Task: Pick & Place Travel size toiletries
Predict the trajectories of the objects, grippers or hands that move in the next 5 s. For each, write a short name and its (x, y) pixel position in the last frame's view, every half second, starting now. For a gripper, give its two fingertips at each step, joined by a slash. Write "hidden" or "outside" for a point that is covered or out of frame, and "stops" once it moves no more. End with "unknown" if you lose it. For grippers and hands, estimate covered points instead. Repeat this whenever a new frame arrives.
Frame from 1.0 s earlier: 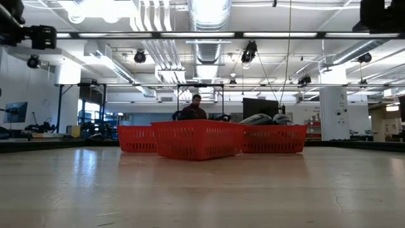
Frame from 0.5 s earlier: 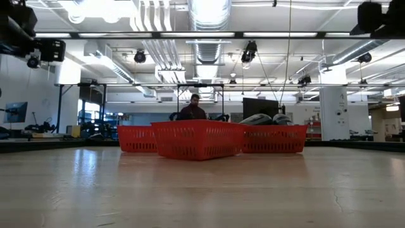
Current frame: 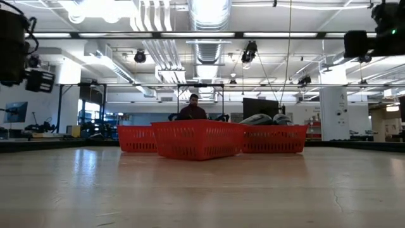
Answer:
robot's left gripper: outside/(28, 82) outside outside outside (56, 83)/(73, 85) (52, 95)/(71, 96) (51, 91)/(69, 91) (49, 86)/(68, 86) stops
robot's right gripper: (344, 57)/(368, 56) (352, 85)/(377, 82) (349, 92)/(369, 90) (350, 92)/(367, 89) (350, 92)/(367, 89) (348, 92)/(369, 89) (346, 92)/(371, 89) (345, 92)/(372, 89) (347, 92)/(370, 89) (347, 86)/(366, 84) (389, 78)/outside

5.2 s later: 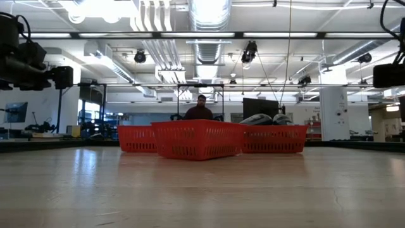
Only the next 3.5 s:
robot's right gripper: outside outside (365, 62)/(387, 67) (342, 77)/(357, 78) (347, 89)/(362, 90) (345, 89)/(364, 91) stops

